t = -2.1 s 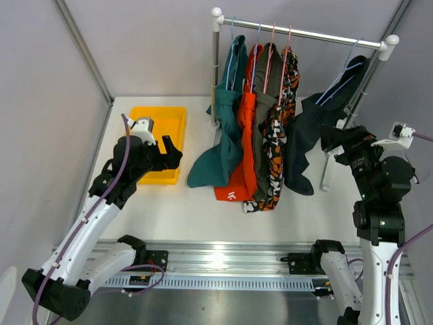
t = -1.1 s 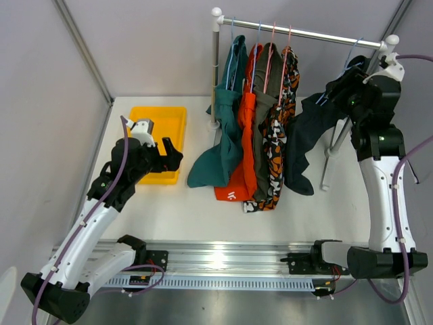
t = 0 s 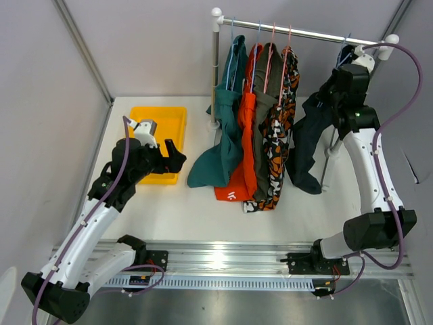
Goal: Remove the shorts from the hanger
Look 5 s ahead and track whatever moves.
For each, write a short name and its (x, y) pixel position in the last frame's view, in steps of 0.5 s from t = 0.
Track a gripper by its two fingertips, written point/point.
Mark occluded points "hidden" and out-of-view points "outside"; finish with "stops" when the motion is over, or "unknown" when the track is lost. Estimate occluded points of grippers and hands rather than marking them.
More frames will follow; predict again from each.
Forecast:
dark navy shorts: (316, 123) (313, 133) (307, 143) (310, 146) (306, 152) (292, 175) (294, 169) (285, 179) (242, 175) (164, 125) (150, 103)
blue wire hanger: (336, 73) (334, 69) (329, 85) (335, 90) (333, 94) (328, 108) (343, 124) (342, 117) (332, 94) (337, 89) (334, 97)
robot's left gripper: (163, 156)/(185, 157) (216, 160)/(227, 178) (288, 189)/(298, 216) (297, 168)/(316, 191) (307, 180)/(307, 181) (276, 223)/(276, 223) (296, 179)/(297, 179) (278, 163)/(278, 163) (206, 138)/(206, 138) (156, 76)/(156, 76) (114, 32)/(114, 32)
robot's right gripper: (323, 88)/(324, 88) (326, 82)/(326, 82) (319, 102)/(319, 102) (326, 106)/(326, 107) (327, 107)/(327, 107) (324, 102)/(324, 102) (328, 118)/(328, 118) (346, 122)/(346, 122) (336, 84)/(337, 84) (336, 83)/(336, 83) (329, 100)/(329, 100)

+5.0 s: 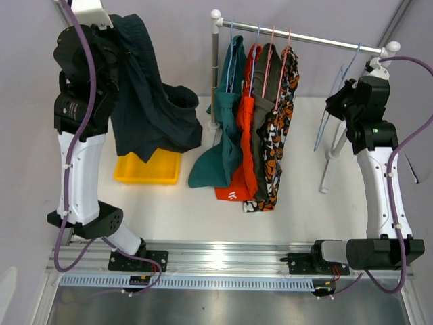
dark navy shorts: (149, 102) (151, 114) (156, 128) (158, 137) stops
orange camouflage shorts: (276, 134) (276, 134) (276, 134) (276, 134) (276, 134) (277, 133) (282, 130) (285, 127) (283, 134) (284, 134) (279, 135)
pink wire hanger: (285, 68) (285, 68) (285, 68) (285, 68) (286, 68) (291, 68) (299, 67) (307, 72) (305, 82) (309, 83) (310, 87)
robot's left gripper: (109, 29)/(110, 29) (108, 42)/(108, 42) (137, 96)/(163, 94) (128, 124)/(154, 119) (140, 158)/(165, 155) (141, 161)/(165, 158) (159, 156)/(182, 158) (255, 154)/(270, 176) (275, 165)/(291, 187) (286, 165)/(290, 169) (265, 188)/(265, 188)
robot's right gripper: (329, 101)/(329, 101) (317, 104)/(334, 114) (327, 119)/(352, 134) (324, 95)/(347, 105) (279, 80)/(294, 85) (283, 84)/(284, 84) (294, 68)/(294, 68) (293, 95)/(293, 96) (292, 98)/(292, 98) (296, 99)/(296, 99) (305, 86)/(305, 87)

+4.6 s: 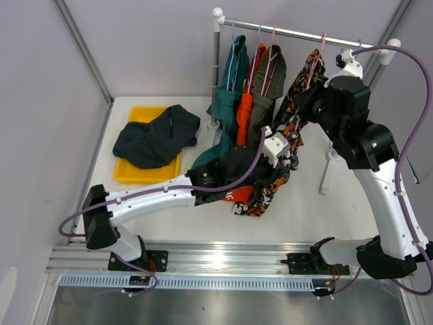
orange camouflage shorts: (285, 133) (277, 135) (273, 146) (272, 152) (270, 159) (270, 158) (267, 164) (243, 196) (215, 224) (213, 221) (195, 205)
olive green shorts: (263, 118) (258, 118) (257, 118) (260, 118) (255, 118) (256, 117) (258, 116) (253, 117) (249, 120) (251, 118) (254, 120)
bright orange shorts: (243, 135) (240, 134) (238, 134) (241, 134) (236, 133) (236, 132) (237, 131) (232, 126) (229, 123) (230, 123) (232, 126)
pink wire hanger: (309, 82) (310, 88) (304, 127) (316, 108) (323, 109) (322, 133) (323, 134) (330, 97) (327, 78) (316, 74) (328, 82)
robot's left gripper: (287, 168)/(287, 168) (256, 200)/(256, 200) (267, 163)/(267, 163) (251, 184)/(251, 184) (236, 220)/(236, 220) (258, 195)/(258, 195) (240, 147)/(240, 147) (184, 183)/(184, 183) (172, 171)/(172, 171) (166, 167)/(166, 167) (156, 150)/(156, 150)
robot's right gripper: (296, 98)/(297, 98) (307, 84)/(308, 85) (293, 123)/(294, 123) (312, 105)/(313, 105) (319, 100)/(319, 100) (318, 133)/(318, 134) (322, 145)/(323, 145) (330, 91)/(330, 91) (334, 79)/(335, 79) (317, 76)/(318, 76) (330, 95)/(333, 97)

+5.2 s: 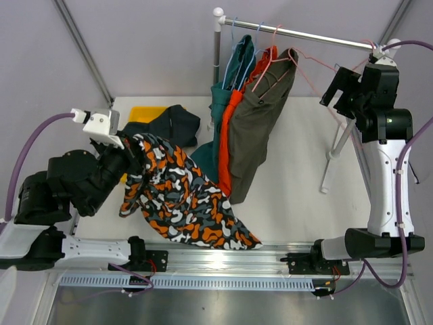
orange camouflage shorts: (181, 194) (150, 153) (144, 130) (150, 127) (157, 130) (157, 130) (152, 128) stops
olive green shorts: (256, 122) (257, 122) (257, 122) (257, 122) (257, 122) (257, 122) (257, 122) (261, 120) (266, 120) (276, 120) (279, 123)
bright orange shorts: (233, 127) (235, 130) (234, 131) (234, 131) (234, 131) (234, 131) (234, 131) (238, 131) (243, 130) (245, 126) (246, 125)
blue wire hanger: (354, 93) (348, 90) (346, 87) (348, 89) (351, 93) (354, 93) (358, 91) stops
pink wire hanger: (336, 85) (342, 93) (337, 86) (336, 87) (340, 90) (346, 90) stops
pink wire hanger: (271, 68) (271, 65) (271, 65) (271, 65) (271, 65) (271, 65) (271, 65) (270, 64) (274, 64) (289, 67) (292, 72)
robot's left gripper: (149, 138)/(149, 138) (110, 75)/(110, 75) (84, 25)/(84, 25) (100, 46)/(100, 46) (148, 98)/(171, 95) (149, 134)/(172, 135) (152, 159)/(174, 162) (153, 162)/(174, 165) (167, 157)/(188, 164) (239, 154)/(252, 173) (268, 153)/(280, 174)
robot's right gripper: (325, 96)/(352, 108) (328, 102)/(355, 115) (314, 130)/(338, 141) (297, 142)/(317, 149) (288, 116)/(308, 121) (276, 74)/(289, 79) (260, 65)/(272, 69) (260, 72)/(264, 74) (268, 73)/(269, 74) (286, 73)/(286, 73) (279, 88)/(280, 88)

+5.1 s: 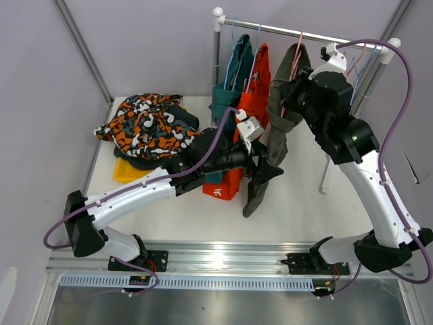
olive green shorts: (279, 125) (292, 121) (273, 158) (268, 157) (259, 183) (245, 232) (211, 210) (164, 135) (147, 116) (146, 121) (144, 126)
blue wire hanger: (357, 91) (353, 90) (347, 89) (345, 87) (345, 88) (346, 91) (353, 93) (356, 93) (357, 93) stops
pink wire hanger: (346, 89) (342, 90) (338, 88) (336, 84) (337, 85) (340, 89) (344, 91) (347, 91) (348, 91) stops
pink wire hanger: (292, 74) (308, 83) (296, 106) (304, 115) (312, 103) (318, 76) (316, 83) (316, 88) (322, 87) (328, 86) (334, 85)
robot's left gripper: (272, 152)/(283, 171) (280, 166)/(280, 166) (259, 223)/(259, 223) (268, 180)/(268, 180) (259, 157)/(259, 157) (226, 188)/(226, 188) (195, 167)/(195, 167) (138, 70)/(138, 70) (119, 46)/(119, 46) (145, 110)/(167, 105) (145, 151)/(169, 151)
robot's right gripper: (282, 86)/(283, 86) (291, 84)/(291, 84) (294, 91)/(295, 91) (299, 98)/(300, 98) (314, 91)/(314, 91) (317, 69)/(318, 69) (311, 79)/(311, 79) (305, 88)/(329, 99) (304, 114)/(329, 124) (306, 84)/(329, 91) (245, 70)/(268, 76)

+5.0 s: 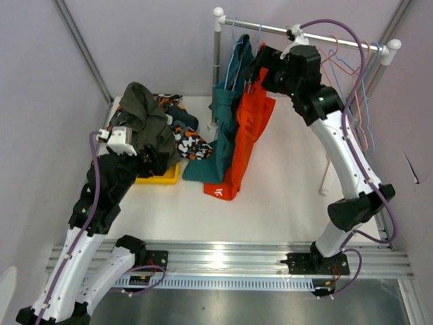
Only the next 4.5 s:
bright orange shorts: (246, 125) (247, 125) (248, 123) (254, 121) (259, 133) (260, 139) (255, 155) (245, 161) (199, 153) (97, 139)
pink wire hanger: (335, 85) (333, 86) (328, 83) (331, 87) (328, 87) (324, 87) (324, 88) (325, 88) (321, 88) (318, 88)
blue wire hanger: (254, 60) (255, 59) (260, 58) (273, 56) (276, 63) (277, 73) (273, 97) (278, 104) (286, 99) (288, 96)
robot's left gripper: (145, 153)/(169, 153) (149, 165)/(172, 166) (153, 164)/(175, 166) (215, 137)/(231, 153) (249, 149)/(261, 163) (257, 161)/(257, 161) (244, 192)/(244, 192) (258, 117)/(258, 117) (135, 92)/(135, 92) (125, 42)/(125, 42)
robot's right gripper: (243, 72)/(265, 78) (244, 76)/(256, 80) (248, 79)/(248, 79) (262, 73)/(263, 73) (259, 84)/(259, 84) (264, 85)/(265, 85) (272, 80)/(272, 80) (278, 113)/(278, 113) (279, 91)/(279, 91) (281, 95)/(281, 95)

